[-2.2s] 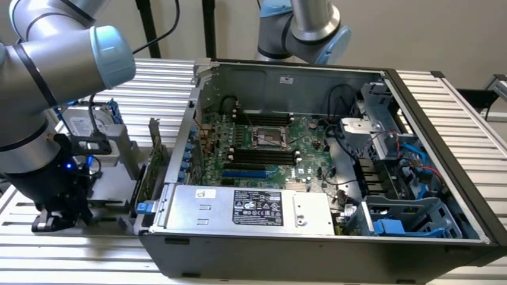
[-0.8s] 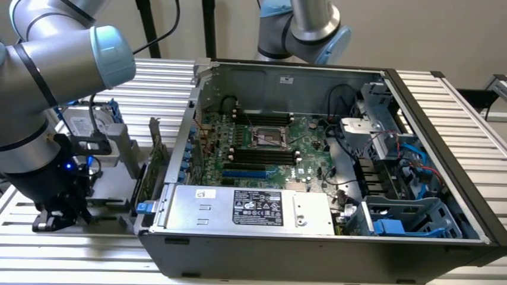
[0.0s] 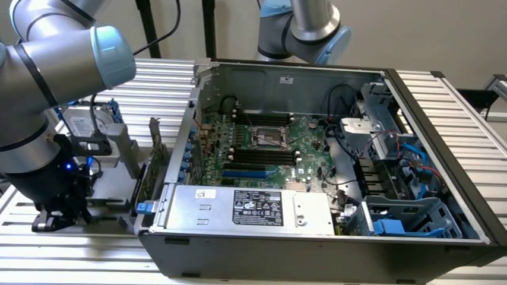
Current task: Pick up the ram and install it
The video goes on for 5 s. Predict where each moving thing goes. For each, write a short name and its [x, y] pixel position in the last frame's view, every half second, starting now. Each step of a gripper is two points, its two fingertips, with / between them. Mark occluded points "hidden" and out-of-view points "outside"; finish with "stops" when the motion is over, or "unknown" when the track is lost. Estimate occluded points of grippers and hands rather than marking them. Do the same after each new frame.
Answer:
green RAM stick: [82, 220] [82, 220] [81, 219] [76, 216] [72, 212] [67, 209] [61, 205] [55, 198] [53, 190] [53, 181] [53, 172]
gripper: [84, 221]/[83, 223] [84, 221]/[83, 223] [83, 220]/[82, 222] [82, 219]/[81, 221] [80, 217]/[79, 219] [76, 212]/[75, 214] [70, 205]/[69, 207] [66, 197]/[65, 199] [65, 189]/[64, 191] [65, 181]/[64, 183] [66, 171]/[65, 173]

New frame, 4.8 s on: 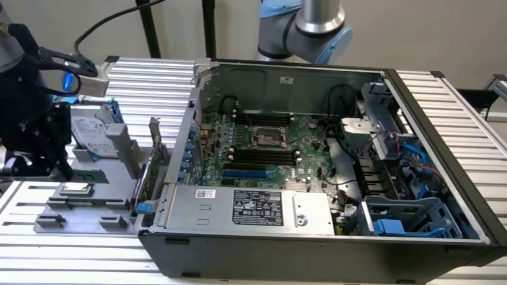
green RAM stick: [53, 176] [54, 166] [56, 156] [64, 145] [75, 138] [89, 133] [105, 131] [121, 128] [139, 127] [156, 125] [170, 122]
gripper: [66, 175]/[64, 177] [66, 165]/[65, 167] [68, 154]/[66, 157] [73, 143]/[72, 145] [86, 137]/[85, 139] [100, 132]/[99, 135] [116, 129]/[115, 131] [132, 127]/[131, 129] [149, 126]/[148, 128] [165, 124]/[165, 126] [180, 122]/[179, 124]

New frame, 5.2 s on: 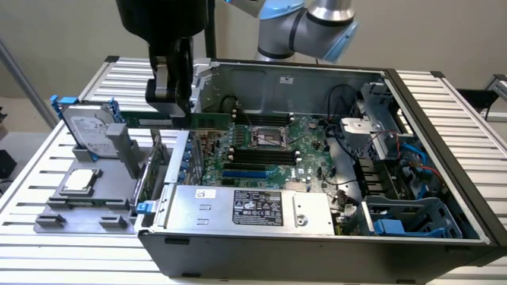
green RAM stick: [175, 120] [187, 116] [197, 110] [207, 104] [215, 99] [223, 94] [233, 91] [245, 91] [260, 94] [273, 97] [279, 99]
gripper: [184, 120]/[184, 122] [196, 115]/[195, 117] [205, 109]/[205, 111] [214, 104]/[214, 106] [222, 99]/[222, 101] [230, 94]/[230, 96] [238, 92]/[238, 93] [251, 92]/[251, 94] [265, 94]/[265, 96] [277, 98]/[277, 99] [284, 101]/[284, 102]

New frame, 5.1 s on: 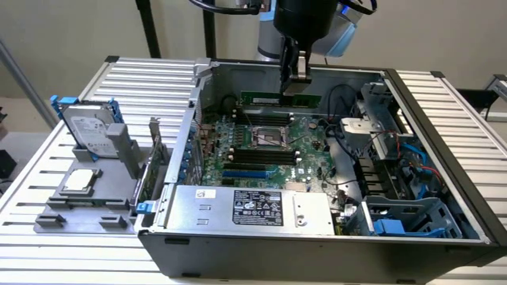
green RAM stick: [280, 100] [281, 100] [281, 100] [281, 100] [279, 102] [276, 106] [273, 110] [272, 113] [272, 116] [271, 120] [271, 123]
gripper: [285, 101]/[285, 102] [285, 101]/[285, 103] [285, 101]/[285, 103] [285, 101]/[285, 103] [284, 104]/[284, 105] [279, 108]/[279, 109] [277, 112]/[277, 113] [276, 115]/[276, 117] [276, 119]/[276, 120] [275, 122]/[275, 123] [275, 125]/[275, 127]

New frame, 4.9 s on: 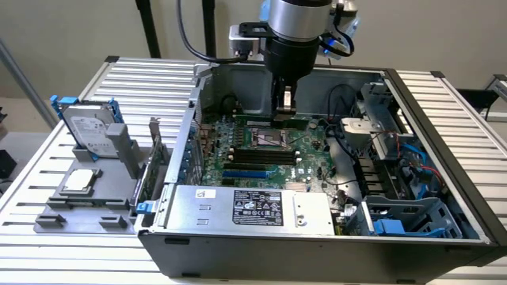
green RAM stick: [271, 123] [271, 126] [271, 129] [271, 133] [270, 136] [270, 140] [269, 143] [268, 146] [267, 149] [265, 151] [265, 153]
gripper: [275, 125]/[275, 126] [275, 128]/[275, 130] [275, 132]/[275, 133] [274, 135]/[275, 137] [274, 138]/[274, 140] [273, 142]/[273, 143] [273, 145]/[273, 146] [272, 148]/[272, 149] [270, 151]/[270, 152] [270, 153]/[270, 154] [270, 155]/[270, 156]

